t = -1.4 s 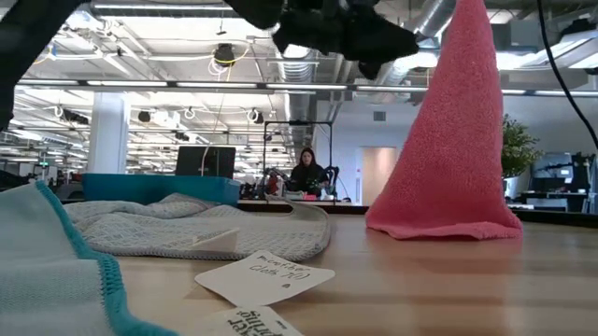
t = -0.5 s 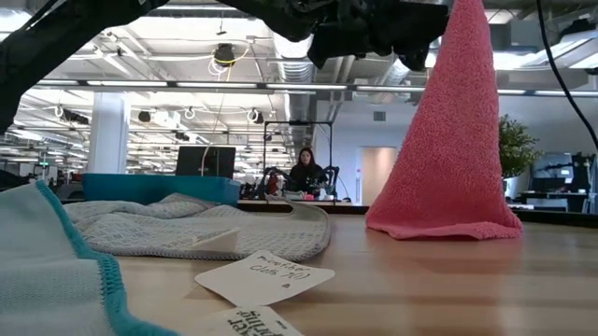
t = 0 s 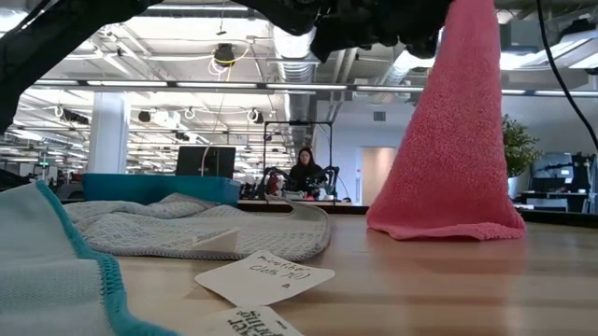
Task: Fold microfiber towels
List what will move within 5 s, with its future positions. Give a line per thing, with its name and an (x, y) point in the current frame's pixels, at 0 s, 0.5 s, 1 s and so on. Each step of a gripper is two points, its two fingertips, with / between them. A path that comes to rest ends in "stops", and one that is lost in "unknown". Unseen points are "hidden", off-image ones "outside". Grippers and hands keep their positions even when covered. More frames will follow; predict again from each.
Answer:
pink microfiber towel: (455, 145) (455, 146) (456, 147) (455, 150) (454, 153) (443, 153) (380, 154) (363, 133) (380, 159) (392, 155) (376, 189)
robot's left gripper: outside (447, 39)/(436, 29) (451, 82)/(442, 75) (448, 129)/(441, 123) (425, 125)/(425, 123) (410, 150)/(410, 150) (356, 108)/(356, 108) (348, 89)/(348, 89) (343, 121)/(343, 121) (343, 130)/(343, 130) (321, 160)/(320, 158)
robot's right gripper: outside outside outside outside (475, 2)/(474, 3) (476, 7)/(475, 8) (436, 54)/(436, 54) (443, 69)/(443, 69) (493, 102)/(492, 102) (536, 87)/(535, 88) (548, 77)/(530, 84)

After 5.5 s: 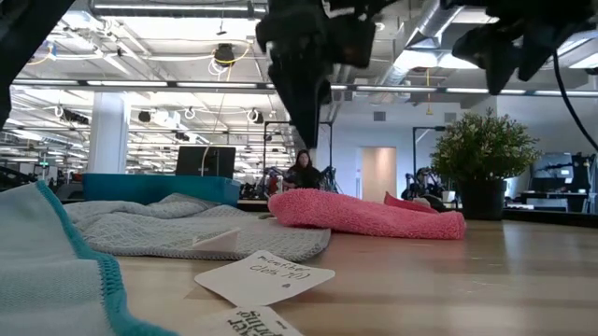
pink microfiber towel: (364, 215) (364, 215) (364, 215) (364, 215) (374, 209) (377, 204) stops
robot's left gripper: (310, 148)/(307, 142) (299, 82)/(301, 74) (285, 50)/(289, 41) (285, 48)/(289, 40) (285, 56)/(287, 45) (321, 142)/(323, 134) (325, 197)/(326, 196) (349, 192)/(351, 192) (339, 213)/(340, 216) stops
robot's right gripper: (523, 80)/(492, 94) (407, 131)/(404, 132) (381, 181)/(384, 182) (390, 211)/(392, 209) (406, 173)/(406, 173) (413, 146)/(413, 146) (412, 145)/(412, 145) (411, 145)/(411, 145) (413, 146)/(413, 146) stops

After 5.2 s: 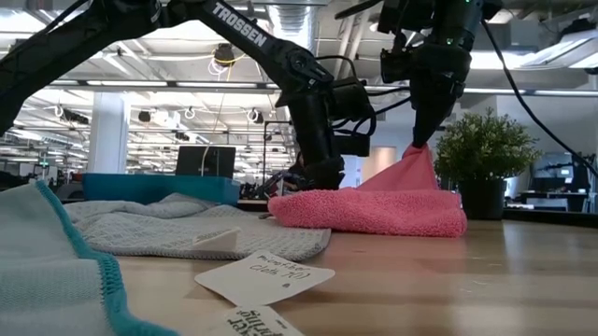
pink microfiber towel: (379, 203) (379, 203) (379, 203) (379, 203) (380, 203) (380, 203) (392, 185) (384, 153) (372, 132) (376, 130) (371, 130)
robot's left gripper: (337, 217)/(338, 219) (338, 219)/(338, 219) (333, 219)/(333, 219) (330, 219)/(330, 220) (327, 230)/(328, 231) (324, 229)/(324, 229) (327, 155)/(327, 155) (309, 83)/(309, 83) (298, 65)/(298, 65) (303, 55)/(303, 55) (300, 60)/(300, 60)
robot's right gripper: (416, 147)/(416, 147) (416, 147)/(416, 147) (417, 147)/(417, 147) (417, 147)/(417, 147) (417, 147)/(417, 147) (419, 148)/(419, 148) (424, 118)/(424, 118) (418, 84)/(418, 84) (408, 57)/(408, 57) (405, 48)/(405, 48) (405, 49)/(405, 49)

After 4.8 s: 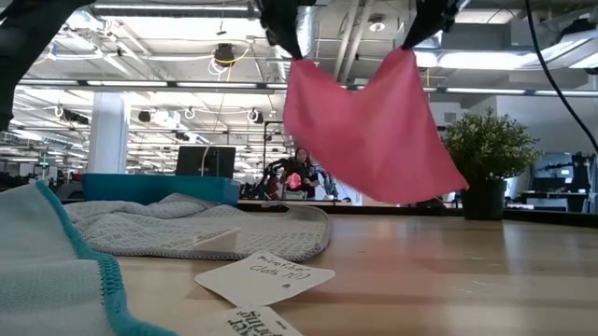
pink microfiber towel: (376, 129) (363, 132) (350, 134) (356, 151) (362, 168) (363, 182) (364, 195) (369, 206) (372, 212) stops
robot's left gripper: (300, 58)/(300, 58) (298, 63)/(298, 63) (292, 67)/(292, 67) (276, 96)/(276, 96) (249, 121)/(249, 121) (260, 142)/(260, 142) (271, 166)/(271, 166) (280, 167)/(282, 168) (283, 165)/(289, 167) (285, 110)/(292, 107) (280, 77)/(287, 73)
robot's right gripper: (405, 49)/(405, 50) (404, 55)/(404, 55) (404, 66)/(404, 66) (431, 96)/(431, 96) (465, 122)/(465, 122) (460, 156)/(460, 156) (443, 181)/(443, 181) (445, 190)/(445, 189) (438, 187)/(441, 181) (474, 151)/(455, 155) (464, 207)/(448, 203)

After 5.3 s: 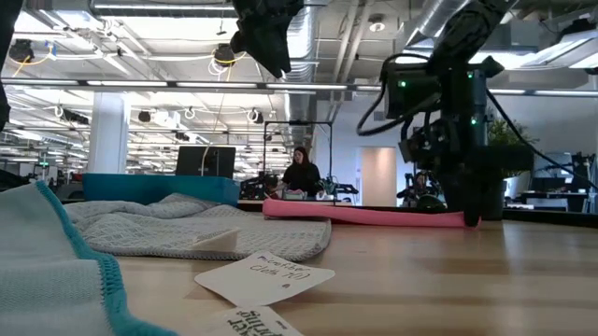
pink microfiber towel: (370, 214) (366, 211) (350, 205) (332, 198) (322, 194) (312, 189) (309, 206) stops
robot's left gripper: (279, 77)/(286, 73) (279, 77)/(286, 72) (273, 77)/(281, 72) (271, 75)/(279, 69) (262, 78)/(270, 73) (259, 79)/(267, 74) (254, 80)/(261, 76) (242, 88)/(248, 84) (273, 142)/(266, 142) (280, 182)/(272, 189) (278, 203)/(270, 214)
robot's right gripper: (470, 226)/(455, 220) (456, 214)/(454, 214) (379, 170)/(379, 170) (329, 172)/(329, 172) (297, 161)/(297, 161) (291, 158)/(289, 156) (295, 161)/(290, 156) (339, 120)/(333, 120) (348, 79)/(345, 83) stops

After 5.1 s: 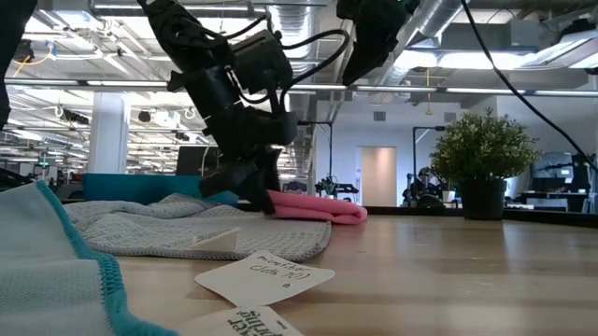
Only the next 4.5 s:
pink microfiber towel: (312, 206) (306, 208) (302, 198) (269, 189) (234, 179) (196, 167) (188, 173) (180, 178) stops
robot's left gripper: (279, 202)/(272, 212) (260, 217)/(259, 217) (270, 184)/(270, 184) (245, 167)/(245, 167) (211, 136)/(211, 136) (165, 147)/(165, 147) (151, 174)/(151, 174) (155, 175)/(153, 178) (176, 151)/(176, 154) (200, 123)/(202, 124)
robot's right gripper: (345, 80)/(345, 85) (345, 80)/(345, 86) (345, 81)/(345, 86) (345, 80)/(345, 86) (345, 80)/(345, 86) (345, 81)/(345, 86) (345, 81)/(345, 86) (345, 81)/(345, 86) (345, 81)/(345, 86) (335, 89)/(335, 95)

